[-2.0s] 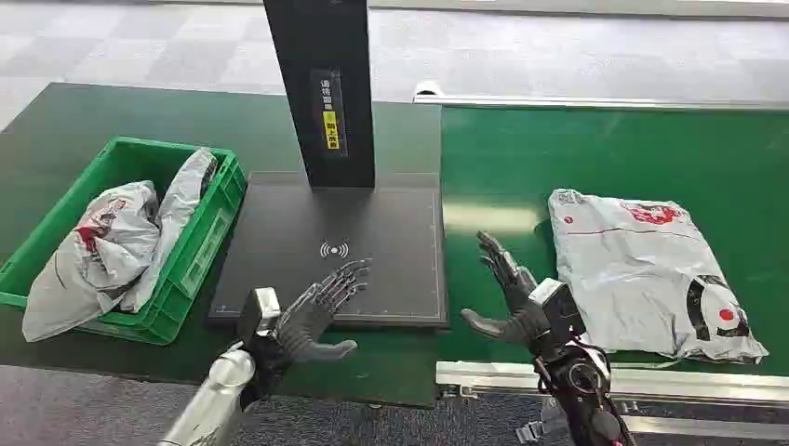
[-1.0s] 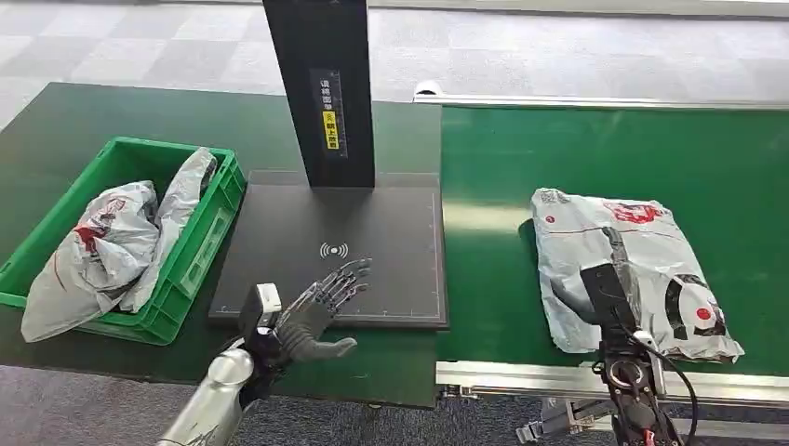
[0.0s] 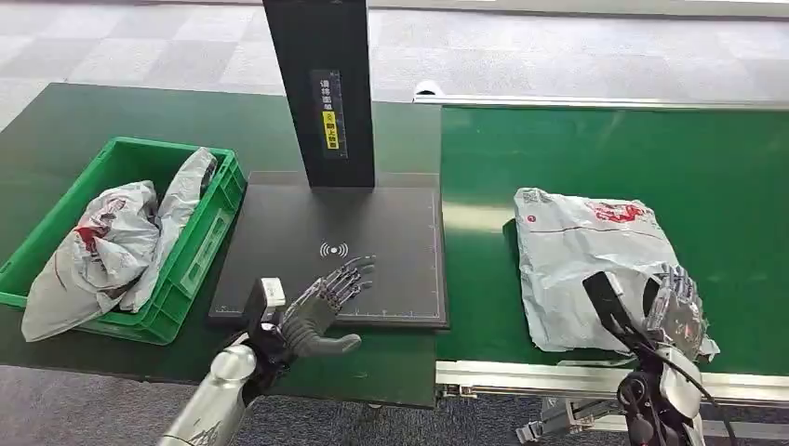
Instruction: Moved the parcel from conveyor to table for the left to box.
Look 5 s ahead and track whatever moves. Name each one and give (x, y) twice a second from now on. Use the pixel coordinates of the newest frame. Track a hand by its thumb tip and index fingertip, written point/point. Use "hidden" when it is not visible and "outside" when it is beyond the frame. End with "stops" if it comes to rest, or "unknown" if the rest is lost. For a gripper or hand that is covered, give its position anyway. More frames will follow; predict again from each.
white SF plastic parcel: (609, 274) (595, 271) (573, 261) (579, 258) (599, 246) (629, 228) (675, 199) (562, 196) (453, 246) (419, 264) (404, 273)
left robot hand: (361, 339)/(376, 256) (362, 339)/(377, 256) (359, 338)/(372, 256) (355, 337)/(369, 255) (354, 327)/(363, 244) (355, 310)/(356, 228) (348, 305)/(340, 225) (338, 304)/(328, 224) (334, 310)/(325, 229) (335, 306)/(325, 224) (337, 298)/(325, 217)
right robot hand: (620, 292)/(664, 265) (603, 320)/(626, 287) (581, 313)/(592, 285) (583, 306)/(601, 285) (607, 296)/(630, 281) (644, 285)/(672, 274) (690, 269)/(708, 260) (607, 251)/(636, 243) (493, 294)/(507, 275) (453, 312)/(462, 289) (433, 323)/(439, 299)

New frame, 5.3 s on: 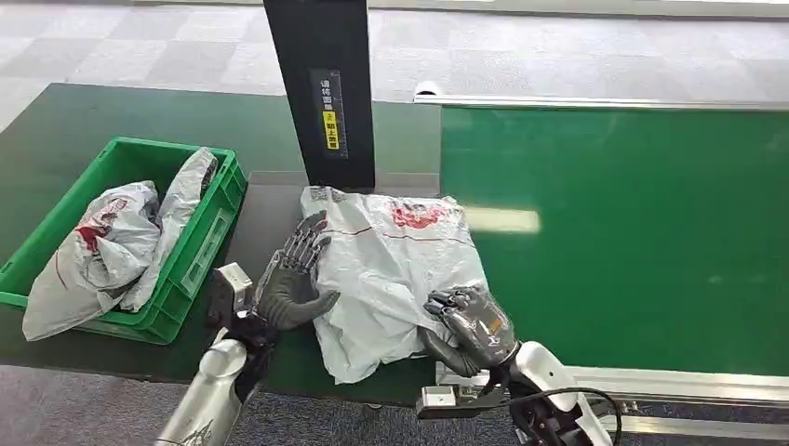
white SF plastic parcel: (394, 278) (379, 293) (371, 304) (369, 306) (367, 306) (367, 306) (368, 306) (371, 306) (373, 308) (371, 309) (362, 301)
left robot hand: (338, 293)/(325, 212) (339, 293)/(324, 213) (340, 299)/(321, 217) (336, 302)/(316, 221) (348, 313)/(332, 231) (359, 322)/(348, 238) (358, 323)/(354, 242) (355, 321)/(357, 250) (353, 315)/(358, 264) (350, 305)/(351, 278) (332, 292)/(325, 272)
right robot hand: (420, 330)/(425, 306) (400, 356)/(401, 331) (391, 379)/(393, 347) (407, 352)/(416, 286) (430, 328)/(437, 243) (441, 324)/(443, 237) (440, 325)/(441, 237) (435, 326)/(438, 241) (434, 327)/(437, 244) (436, 328)/(439, 243) (439, 325)/(445, 240)

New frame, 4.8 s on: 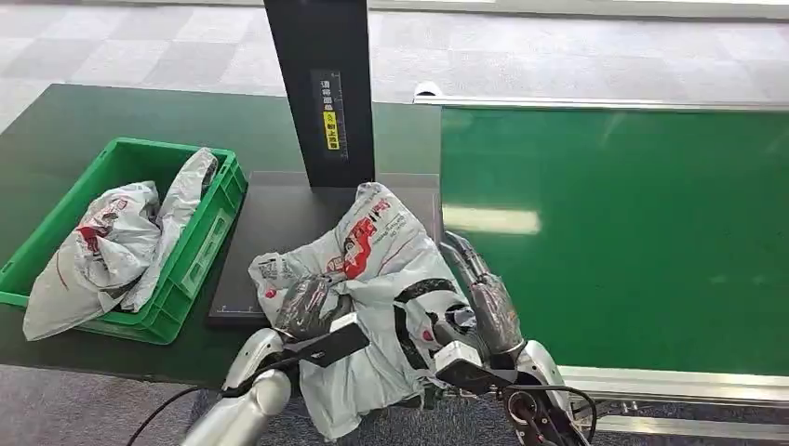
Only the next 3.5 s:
white SF plastic parcel: (367, 308) (354, 290) (297, 267) (210, 240) (117, 201) (105, 179) (117, 182) (129, 186)
left robot hand: (346, 299)/(341, 277) (311, 281)/(301, 265) (235, 269)/(219, 247) (131, 262)/(108, 225) (43, 290)/(15, 261) (37, 250)/(6, 222) (73, 198)/(46, 176) (108, 147)/(85, 129)
right robot hand: (436, 326)/(441, 241) (443, 323)/(449, 239) (447, 321)/(451, 238) (448, 319)/(450, 239) (446, 324)/(449, 244) (449, 333)/(455, 254) stops

